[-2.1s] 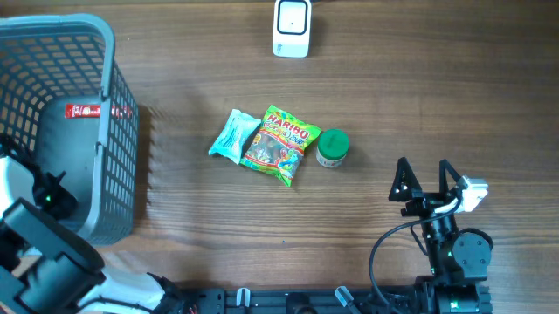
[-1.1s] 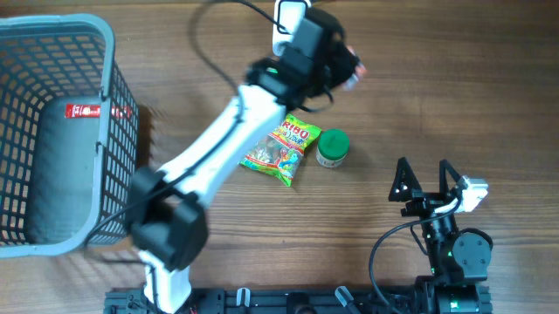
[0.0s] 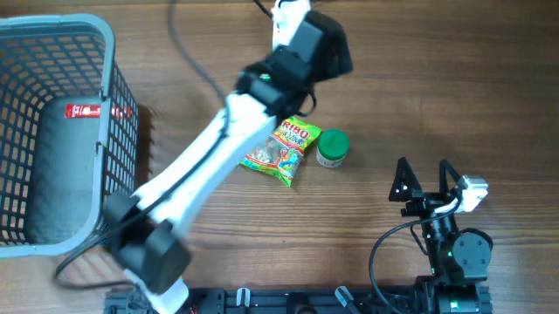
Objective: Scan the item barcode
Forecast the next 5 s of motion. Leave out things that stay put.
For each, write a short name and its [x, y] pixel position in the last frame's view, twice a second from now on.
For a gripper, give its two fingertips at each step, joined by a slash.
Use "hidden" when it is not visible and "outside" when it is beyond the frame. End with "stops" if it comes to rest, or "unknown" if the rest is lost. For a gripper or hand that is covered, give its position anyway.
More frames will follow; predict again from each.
red Nescafe stick sachet: [99, 111] [99, 111] [99, 111] [99, 111] [99, 111] [99, 111] [99, 112] [97, 133] [92, 155] [92, 156] [87, 158]
small pink and white packet: hidden [295, 124] hidden hidden hidden [290, 145] stops
robot's left gripper: [294, 56]/[340, 43] [292, 98]/[329, 93] [291, 97]/[331, 109] [286, 95]/[327, 104] [98, 54]/[151, 21] [60, 122]/[61, 112] [82, 96]/[82, 95] [101, 116]/[101, 116] [59, 157]/[55, 129] [76, 176]/[73, 137] [96, 170]/[96, 170]

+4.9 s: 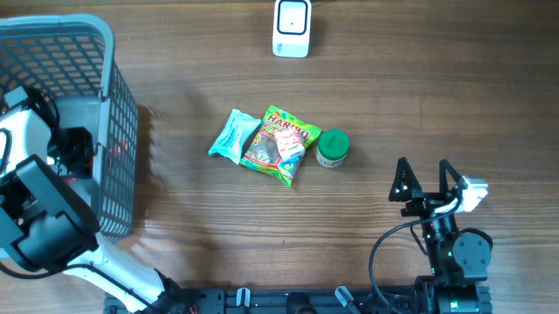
red Nescafe stick sachet: [94, 162] [56, 141] [67, 136] [74, 135] [73, 133] [71, 132] [124, 130] [191, 128] [258, 125] [285, 165] [300, 208]
robot's left gripper: [91, 174]/[92, 155] [66, 149]/[66, 149] [21, 154]/[32, 110] [59, 123]/[91, 113] [48, 124]/[90, 116] [77, 133]/[78, 132] [59, 116]/[59, 116] [36, 62]/[36, 62] [238, 96]/[238, 96] [311, 200]/[311, 200] [281, 108]/[327, 124]

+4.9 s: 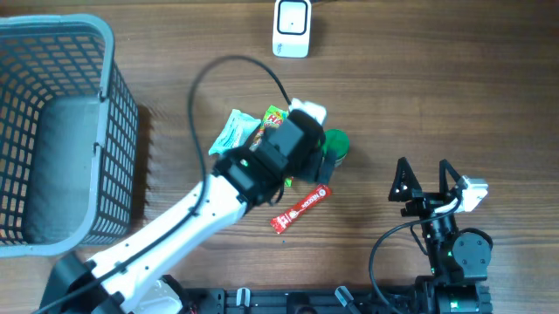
small jar with green lid: [332, 147] [332, 147] [332, 147] [332, 147] [332, 148] [331, 148] [339, 160] [336, 174] [324, 146] [314, 107] hidden
robot's left gripper: [289, 139]/[331, 156] outside outside outside/[39, 187] outside/[55, 183] outside/[56, 183] outside/[20, 266] outside [34, 224]/[110, 223] [154, 173]/[200, 172] [160, 178]/[205, 179]
robot's right gripper: [402, 159]/[441, 161] [405, 158]/[439, 162] [406, 133]/[444, 140] [341, 119]/[380, 139] [322, 135]/[354, 161] [317, 141]/[343, 160] [324, 155]/[349, 166] [314, 171]/[343, 180] [305, 164]/[332, 172] [299, 20]/[328, 19] [290, 9]/[317, 3]

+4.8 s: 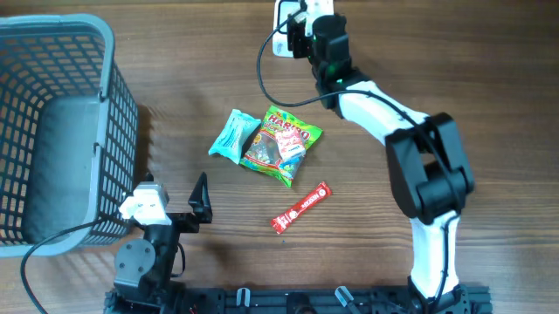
small pink and white packet: [291, 145] [291, 145] [291, 145] [291, 145] [291, 145] [291, 144] [291, 144] [302, 154] [325, 165] [334, 171] [349, 184]
robot's right gripper: [291, 16]/[318, 10] [286, 7]/[312, 0] [447, 36]/[478, 41] [535, 124]/outside [389, 45]/[426, 68] [292, 136]/[322, 154] [288, 142]/[306, 159] [313, 148]/[314, 149] [326, 156]/[361, 177] [333, 160]/[340, 162] [360, 175]/[361, 176]

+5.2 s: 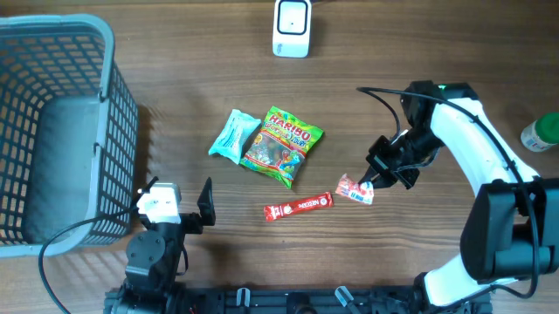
small pink and white packet: [355, 189] [309, 88] [285, 23] hidden [517, 106] stops
green Haribo candy bag: [281, 147] [281, 147] [281, 147] [281, 147] [281, 147] [281, 147] [280, 148] [281, 154] [290, 163] [300, 173] [307, 147]
robot's right gripper: [361, 186]/[362, 188] [322, 75]/[324, 76] outside outside [546, 52]/[548, 53] [476, 10]/[516, 30] [256, 143]/[293, 156] [275, 155]/[276, 156] [293, 149]/[294, 150] [302, 178]/[303, 178] [300, 174]/[301, 174]

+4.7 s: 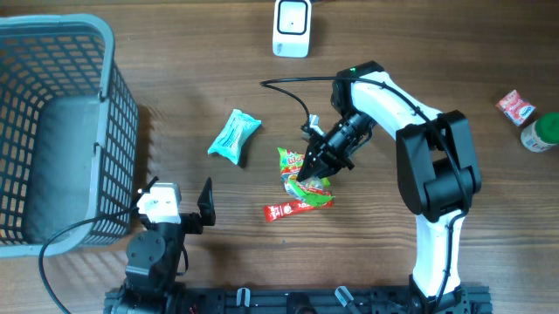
green Haribo candy bag: [304, 177] [309, 128] [313, 78] [318, 29] [396, 43] [474, 56] [521, 65] stops
light teal packet: [234, 136] [234, 136] [234, 136] [234, 136] [234, 136] [234, 136] [234, 136] [236, 139] [283, 165] [292, 148] [291, 133]
robot's right gripper: [300, 182]/[301, 182] [321, 77]/[323, 78] outside [327, 14]/[328, 14] [520, 56]/[522, 57] [509, 16]/[547, 46] [221, 117]/[256, 130] [233, 134]/[246, 140] [286, 162]/[287, 163] [297, 146]/[297, 147] [302, 127]/[302, 128]

